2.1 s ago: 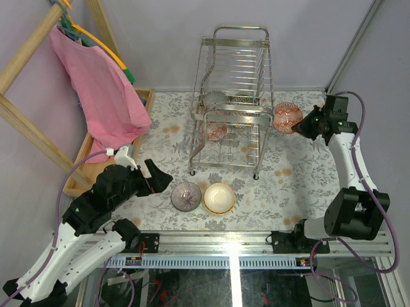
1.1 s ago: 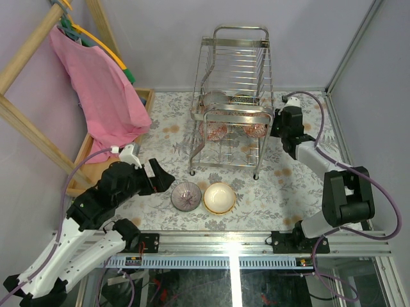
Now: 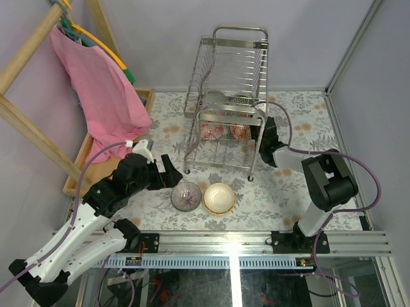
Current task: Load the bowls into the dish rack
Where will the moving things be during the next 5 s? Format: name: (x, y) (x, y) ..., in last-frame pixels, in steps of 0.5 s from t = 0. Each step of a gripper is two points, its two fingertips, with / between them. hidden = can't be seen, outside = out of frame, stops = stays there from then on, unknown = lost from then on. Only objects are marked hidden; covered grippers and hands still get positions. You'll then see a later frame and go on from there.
orange-red patterned bowl: (242, 126) (238, 125) (236, 125) (235, 125) (233, 130) stops
robot's left gripper: (163, 177)/(183, 176) (164, 177)/(184, 176) (166, 176)/(187, 174) (167, 175)/(187, 174) (167, 176)/(187, 174) (169, 173)/(189, 172) (170, 172)/(190, 170) (172, 167)/(193, 165) (170, 160)/(191, 159) (187, 159)/(204, 161) (192, 164)/(210, 168)
robot's right gripper: (256, 124)/(256, 124) (254, 121)/(254, 121) (249, 121)/(249, 121) (247, 122)/(249, 122) (240, 132)/(253, 127) (238, 131)/(257, 126) (252, 131)/(272, 133) (269, 150)/(288, 154) (257, 170)/(269, 169) (253, 169)/(264, 167) (253, 167)/(263, 165)

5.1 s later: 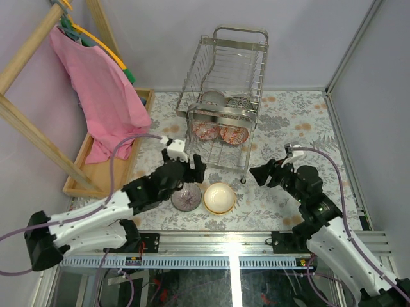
orange-red patterned bowl: (234, 132) (234, 132) (237, 130) (243, 127) stops
metal dish rack: (223, 104) (223, 104) (226, 104) (235, 101) stops
pink-red patterned bowl: (206, 126) (206, 126) (209, 126) (215, 125) stops
robot's left gripper: (187, 162)/(206, 165) (177, 164)/(196, 166) (176, 165)/(194, 167) (176, 168)/(195, 170) (176, 170)/(195, 172) (174, 168)/(196, 170) (178, 172)/(199, 174) (182, 172)/(205, 171) (182, 182)/(202, 180) (189, 188)/(209, 189) (194, 196)/(216, 198)
robot's right gripper: (249, 169)/(260, 166) (239, 166)/(249, 163) (248, 160)/(255, 159) (262, 151)/(269, 152) (258, 148)/(272, 148) (259, 153)/(280, 152) (274, 166)/(295, 171) (274, 174)/(289, 180) (263, 190)/(278, 192) (250, 203)/(265, 206) (251, 205)/(265, 207)

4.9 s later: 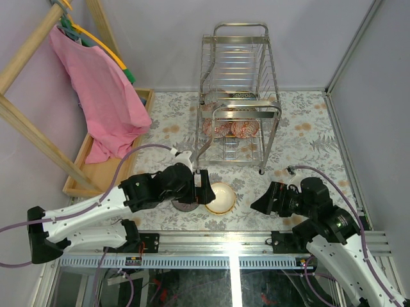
robot's left gripper: (194, 195)/(216, 197) (194, 198)/(216, 200) (198, 205)/(220, 210) (202, 209)/(225, 217) (202, 201)/(223, 208) (201, 184)/(215, 188) (202, 186)/(211, 189) (208, 190)/(208, 190) (208, 189)/(208, 189) (204, 188)/(204, 188) (203, 186)/(203, 186)

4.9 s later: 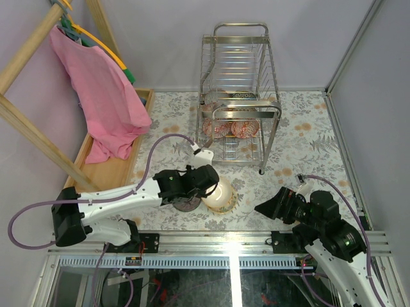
cream bowl with striped outside: (217, 193) (216, 193) (220, 190) (233, 196) (244, 199) (251, 200) (256, 200) (259, 199) (262, 199) (270, 188) (283, 175)
robot's left gripper: (203, 186)/(203, 186) (202, 186)/(202, 186) (206, 184)/(206, 184) (219, 189)/(219, 189) (230, 190)/(230, 190) (238, 190)/(238, 190) (242, 187)/(246, 188) (237, 183)/(244, 185) (216, 179)/(225, 181) (197, 183)/(208, 186) (189, 187)/(200, 189)
robot's right gripper: (255, 206)/(266, 210) (253, 204)/(264, 207) (248, 199)/(260, 203) (247, 194)/(255, 196) (254, 194)/(261, 194) (260, 196)/(263, 196) (265, 199)/(265, 199) (266, 200)/(266, 200) (269, 201)/(269, 201) (280, 189)/(281, 189) (297, 178)/(297, 178)

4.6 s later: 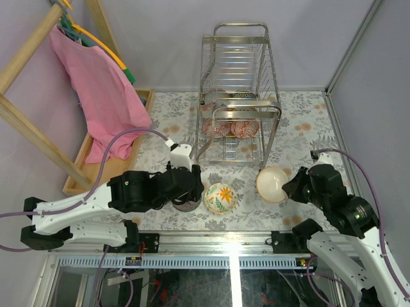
cream bowl with striped outside: (273, 184) (287, 172) (297, 165) (302, 161) (301, 156) (298, 151) (299, 151) (298, 151) (294, 145) (286, 137) (277, 129)
robot's left gripper: (194, 184)/(204, 187) (187, 187)/(198, 189) (187, 186)/(198, 189) (185, 187)/(196, 189) (186, 185)/(198, 187) (186, 184)/(198, 186) (186, 184)/(198, 186) (184, 185)/(196, 187) (182, 186)/(194, 188) (178, 186)/(190, 188) (178, 187)/(189, 189)
robot's right gripper: (283, 186)/(284, 186) (301, 174)/(301, 174) (313, 169)/(313, 169) (319, 164)/(319, 164) (320, 159)/(320, 159) (315, 153)/(315, 153) (316, 155)/(317, 156) (315, 156)/(315, 156) (309, 152)/(309, 152) (301, 143)/(301, 143) (288, 135)/(288, 135)

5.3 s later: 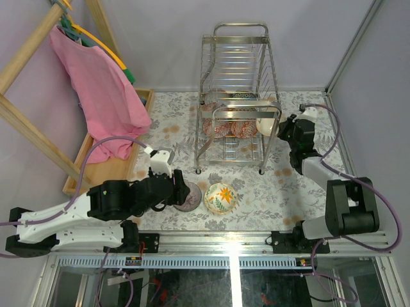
orange-red patterned bowl: (245, 126) (243, 125) (243, 125) (240, 125) (236, 126) (233, 127) (233, 129) (234, 130) (234, 132) (236, 134) (236, 136)
metal dish rack: (237, 100) (237, 100) (235, 101) (230, 102) (224, 105) (220, 107) (219, 108) (219, 109) (220, 112) (221, 114) (222, 117)
cream bowl with striped outside: (270, 123) (260, 119) (248, 134) (242, 139) (234, 140) (225, 143) (221, 146) (220, 150) (222, 154) (222, 157) (222, 159)
pink-red patterned bowl: (216, 125) (216, 125) (215, 125) (212, 125) (208, 127) (203, 129) (202, 131) (202, 132) (203, 135) (203, 137) (203, 139)
grey bowl: (217, 100) (217, 100) (217, 100) (215, 100) (214, 102) (214, 105) (215, 107) (215, 108) (215, 110) stops
dark patterned bowl: (244, 102) (244, 102) (244, 102) (242, 103) (240, 107) (239, 112) (239, 116) (240, 118) (240, 119) stops
robot's left gripper: (179, 187)/(191, 189) (174, 187)/(185, 189) (180, 186)/(193, 189) (183, 187)/(195, 189) (183, 185)/(196, 188) (183, 185)/(196, 188) (186, 185)/(199, 187) (188, 184)/(201, 187) (190, 184)/(202, 187) stops
robot's right gripper: (281, 124)/(281, 124) (272, 116)/(272, 116) (257, 132)/(257, 132) (252, 132)/(252, 132) (243, 131)/(243, 131) (236, 134)/(236, 133) (232, 139)/(232, 139) (230, 143)/(231, 142) (232, 149)/(235, 146) (233, 153)/(236, 149) (231, 160)/(237, 153)

